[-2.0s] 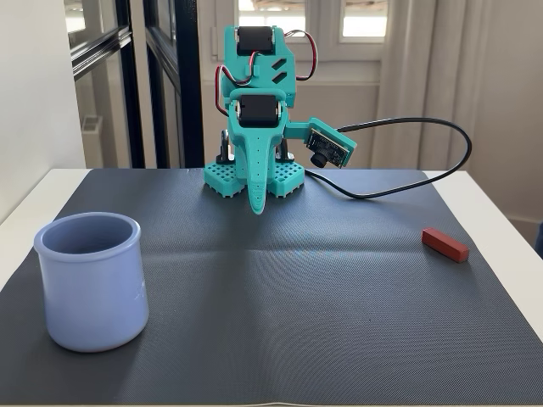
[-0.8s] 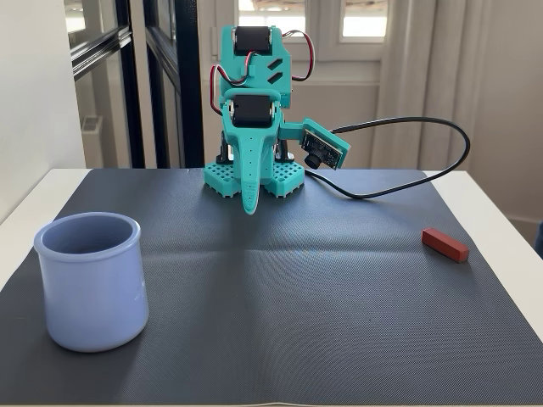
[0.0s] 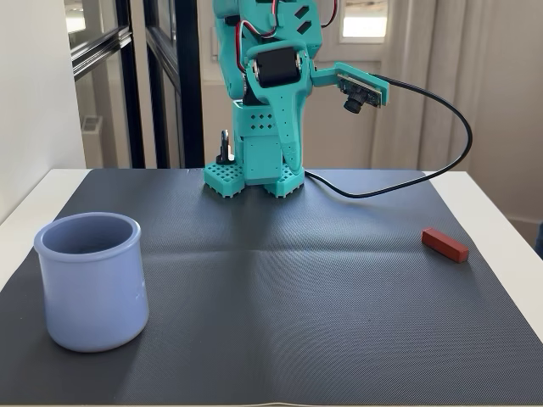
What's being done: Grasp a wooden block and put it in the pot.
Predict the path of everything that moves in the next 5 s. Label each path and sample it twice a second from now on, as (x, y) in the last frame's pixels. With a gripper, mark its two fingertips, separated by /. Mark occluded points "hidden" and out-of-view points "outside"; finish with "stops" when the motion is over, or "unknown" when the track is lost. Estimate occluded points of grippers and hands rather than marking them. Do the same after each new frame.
red wooden block: (445, 244) (445, 244) (445, 244) (445, 244) (445, 244) (445, 244) (445, 244) (447, 244) (421, 228) (355, 188) (289, 149)
gripper: (297, 173)/(297, 173) (375, 186)/(375, 186) (426, 194)/(408, 203) (454, 209)/(423, 221) (464, 225)/(434, 235) (465, 243)/(434, 253) (459, 247)/(441, 252) (453, 248)/(445, 250) (451, 246)/(443, 249) (430, 207)/(421, 209) (312, 160)/(304, 157)

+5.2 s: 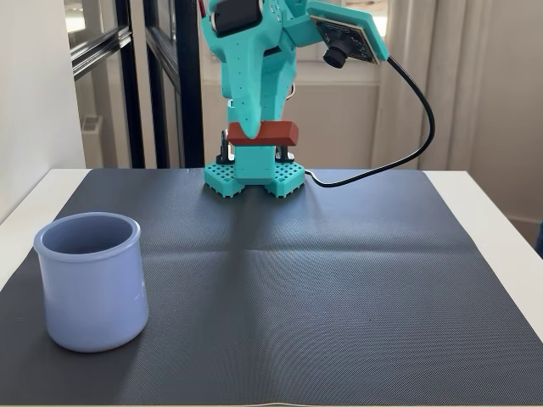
red wooden block: (262, 133) (173, 169) (102, 198) hidden hidden hidden hidden hidden hidden hidden hidden
gripper: (252, 145)/(245, 139) (134, 165)/(126, 159) (85, 209)/(75, 204) (94, 211)/(84, 206) (97, 212)/(87, 207) (151, 122)/(150, 122) (210, 132)/(209, 131) (224, 195)/(224, 194) (241, 212)/(241, 212) stops

